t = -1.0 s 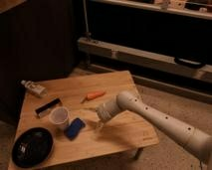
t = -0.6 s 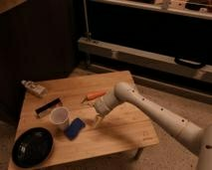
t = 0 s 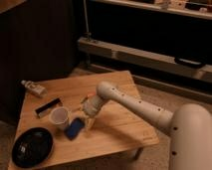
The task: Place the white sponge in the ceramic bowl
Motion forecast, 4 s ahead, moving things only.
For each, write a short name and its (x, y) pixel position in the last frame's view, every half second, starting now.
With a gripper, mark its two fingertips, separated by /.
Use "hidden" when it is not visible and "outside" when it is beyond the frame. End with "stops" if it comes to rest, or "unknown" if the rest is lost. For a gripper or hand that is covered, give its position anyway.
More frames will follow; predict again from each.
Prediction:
blue and white sponge: (75, 129) (75, 129) (74, 129) (77, 128) (91, 123) (79, 125) (41, 128) (26, 133) (23, 135)
robot's right gripper: (83, 131)/(71, 113) (83, 132)/(71, 115) (79, 129)/(73, 120) (81, 123)/(81, 122) (93, 118)/(92, 116) (75, 120)/(74, 119) (39, 122)/(37, 121) (17, 133)/(7, 132) (36, 129)/(10, 122)

